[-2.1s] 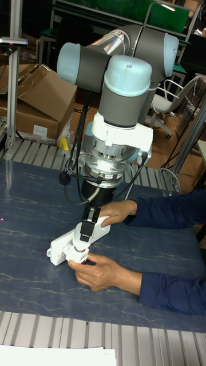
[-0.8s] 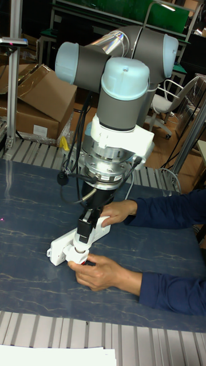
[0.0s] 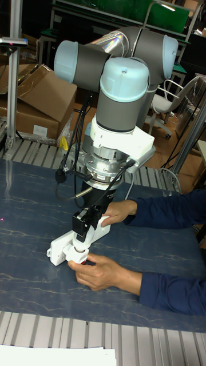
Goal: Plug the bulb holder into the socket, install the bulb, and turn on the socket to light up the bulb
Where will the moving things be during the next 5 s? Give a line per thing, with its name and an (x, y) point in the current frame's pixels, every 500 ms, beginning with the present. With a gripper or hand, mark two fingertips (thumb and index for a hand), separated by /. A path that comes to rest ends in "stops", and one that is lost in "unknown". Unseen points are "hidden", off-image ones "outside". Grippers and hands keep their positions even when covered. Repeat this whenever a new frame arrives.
black two-finger gripper: (80, 241)/(91, 230) (79, 240)/(92, 231) (78, 240)/(92, 231) (78, 240)/(92, 230) (77, 240)/(93, 230) (77, 238)/(94, 230) (77, 236)/(96, 229) (78, 235)/(98, 229) (79, 236)/(101, 229) (80, 237)/(103, 229) (79, 239)/(101, 231)
hand on the right: (102, 225)/(96, 216) (102, 225)/(96, 216) (102, 225)/(96, 216) (102, 225)/(96, 216) (102, 225)/(95, 216) (102, 225)/(94, 216) (102, 225)/(92, 217) (102, 225)/(91, 217) (103, 225)/(92, 217) stops

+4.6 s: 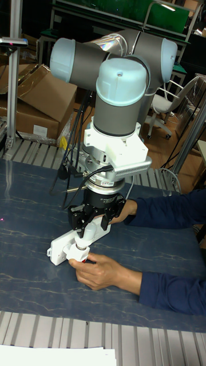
black two-finger gripper: (80, 237)/(104, 229) (79, 240)/(101, 232) (78, 242)/(98, 234) (79, 241)/(98, 231) (79, 240)/(99, 229) (80, 242)/(95, 228) (81, 244)/(90, 228) (80, 246)/(88, 230) (79, 248)/(87, 232) (78, 250)/(86, 235) (77, 249)/(87, 235)

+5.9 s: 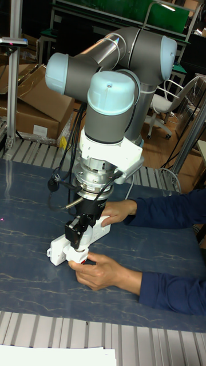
black two-finger gripper: (75, 248)/(89, 236) (74, 246)/(90, 236) (72, 245)/(91, 237) (71, 243)/(91, 237) (71, 241)/(92, 239) (72, 240)/(94, 240) (72, 240)/(94, 241) (70, 243)/(94, 242) (68, 246)/(94, 242) (67, 248)/(94, 243) (70, 249)/(94, 241)

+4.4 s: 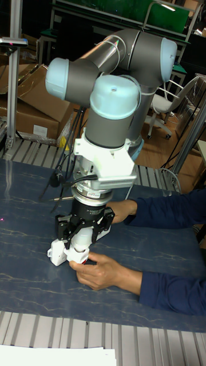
black two-finger gripper: (67, 248)/(93, 243) (70, 249)/(94, 242) (72, 249)/(95, 240) (74, 250)/(95, 239) (75, 250)/(95, 238) (76, 251)/(93, 239) (77, 251)/(92, 239) (76, 250)/(93, 240) (75, 249)/(93, 240) (74, 248)/(93, 242) (73, 247)/(93, 243)

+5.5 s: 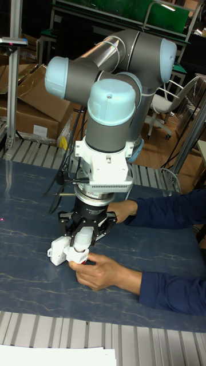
black two-finger gripper: (71, 246)/(93, 245) (73, 246)/(98, 244) (74, 246)/(102, 242) (72, 247)/(98, 241) (71, 248)/(95, 240) (73, 249)/(96, 240) (73, 250)/(93, 240) (75, 251)/(93, 241) (76, 251)/(93, 242) (74, 250)/(93, 244) (72, 249)/(93, 246)

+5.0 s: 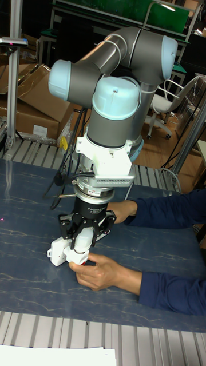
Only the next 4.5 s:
black two-finger gripper: (72, 249)/(93, 246) (70, 248)/(92, 248) (71, 250)/(95, 249) (73, 252)/(99, 251) (74, 253)/(101, 252) (74, 254)/(100, 248) (74, 254)/(98, 244) (74, 255)/(96, 241) (76, 255)/(94, 239) (78, 255)/(91, 238)

